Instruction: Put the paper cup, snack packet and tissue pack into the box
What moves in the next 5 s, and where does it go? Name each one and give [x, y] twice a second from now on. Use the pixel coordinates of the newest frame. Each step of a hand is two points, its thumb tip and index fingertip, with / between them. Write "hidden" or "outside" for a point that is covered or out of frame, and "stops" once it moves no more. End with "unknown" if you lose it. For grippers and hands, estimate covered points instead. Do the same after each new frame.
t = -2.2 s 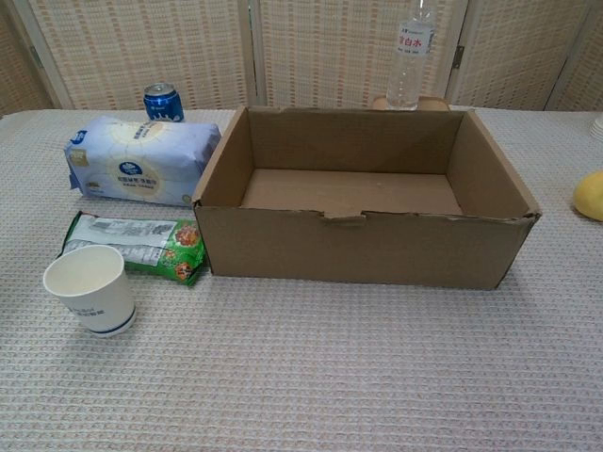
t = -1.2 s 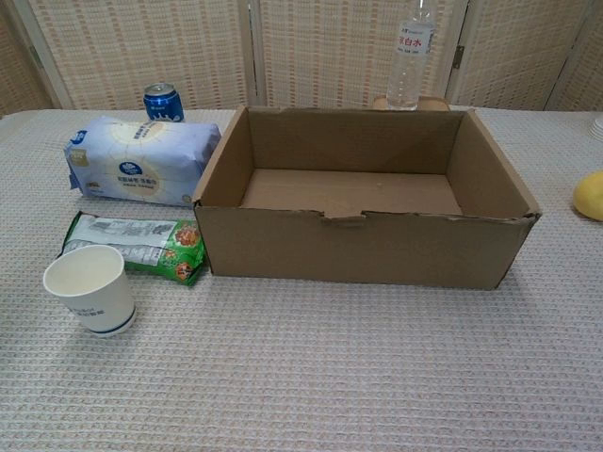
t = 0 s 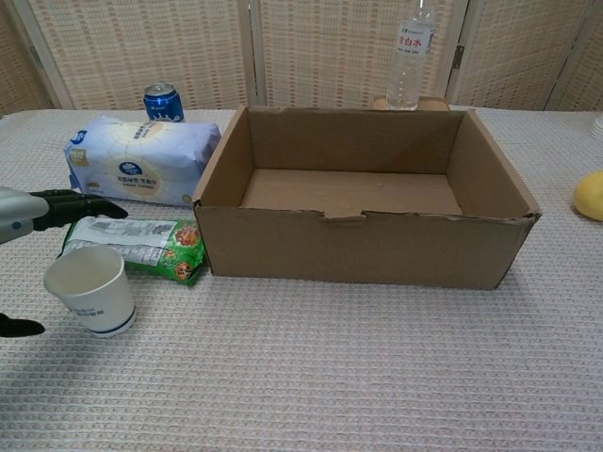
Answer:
white paper cup: [92, 290] [92, 290] [92, 290] [92, 289] [87, 282] [72, 229] [125, 128] [261, 93] [336, 148] [355, 178] [355, 179]
left robot hand: [43, 329]/[127, 215] [51, 337]/[133, 230] [68, 327]/[139, 235] [80, 314]/[133, 248] [81, 299]/[120, 249] [67, 242]/[102, 198] [117, 140]/[158, 94] [254, 105]/[294, 57] [280, 122]/[333, 42] [135, 161]/[205, 56] [28, 230]/[100, 134]

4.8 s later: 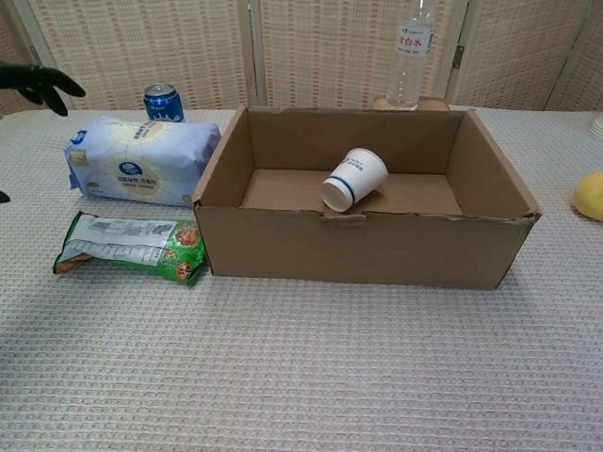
green snack packet: [132, 248] [132, 248] [132, 248] [131, 248] [130, 249] [103, 250] [67, 229] [61, 134] [168, 78] [316, 84] [364, 136]
left robot hand: [9, 199]/[84, 94] [49, 266]/[117, 180] [82, 275]/[144, 197] [101, 277]/[154, 208] [108, 271]/[149, 220] [102, 264]/[127, 227] [67, 242]/[91, 205] [58, 153]/[82, 110] [162, 101]/[186, 52] [310, 108]/[334, 48] [345, 141]/[396, 31]

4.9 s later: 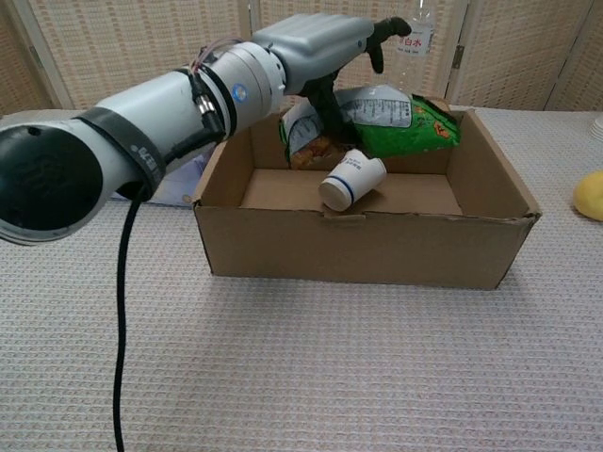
green snack packet: [368, 125] [335, 202] [328, 218] stops
pale blue tissue pack: [143, 161] [143, 161] [143, 161] [143, 161] [143, 161] [141, 161] [123, 136] [108, 81] [240, 38] [356, 89] [352, 144]
left robot hand: [359, 145]/[410, 33] [252, 112]/[303, 16] [156, 152]/[218, 81] [133, 162]/[187, 102] [127, 171]/[175, 115] [126, 175]/[166, 125] [111, 151]/[143, 102] [95, 97]/[127, 39] [221, 52]/[255, 5] [332, 114]/[367, 41] [309, 124]/[355, 37]

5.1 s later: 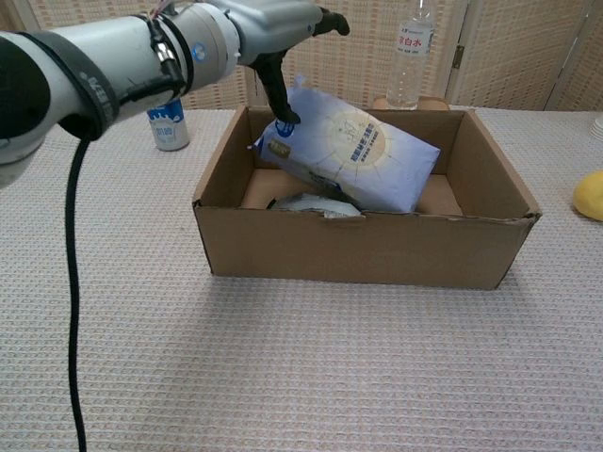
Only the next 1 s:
pale blue tissue pack: [346, 154] [333, 172] [333, 172]
left robot hand: [299, 122]/[347, 34] [120, 26]/[165, 0] outside

